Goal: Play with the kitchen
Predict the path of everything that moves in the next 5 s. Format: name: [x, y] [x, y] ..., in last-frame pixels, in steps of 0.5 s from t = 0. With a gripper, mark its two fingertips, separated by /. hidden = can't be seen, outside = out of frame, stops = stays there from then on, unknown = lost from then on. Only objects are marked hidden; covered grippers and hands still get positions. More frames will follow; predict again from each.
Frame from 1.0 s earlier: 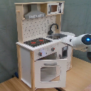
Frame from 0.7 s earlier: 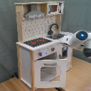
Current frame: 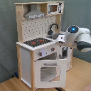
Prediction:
gripper: [61, 47]/[70, 48] [58, 48]/[67, 49] [56, 50]/[65, 50] [55, 51]/[63, 51] [54, 52]/[62, 52] [54, 54]/[61, 54] [55, 56]/[62, 55] [58, 56]/[58, 56] [60, 57]/[60, 57] [60, 59]/[60, 59] [61, 61]/[61, 61]

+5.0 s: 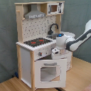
white oven door with window and gray handle: [51, 74] [51, 74] [51, 74] [51, 75] [51, 75] [51, 77] [51, 79] [50, 80] stops
gripper: [61, 61]/[61, 61] [62, 62]/[62, 62] [62, 64]/[62, 64] [61, 65]/[61, 65] [59, 66]/[59, 66] [57, 68]/[57, 68] [55, 70]/[55, 70] [56, 70]/[56, 70] [56, 67]/[56, 67] [58, 66]/[58, 66] [59, 65]/[59, 65]

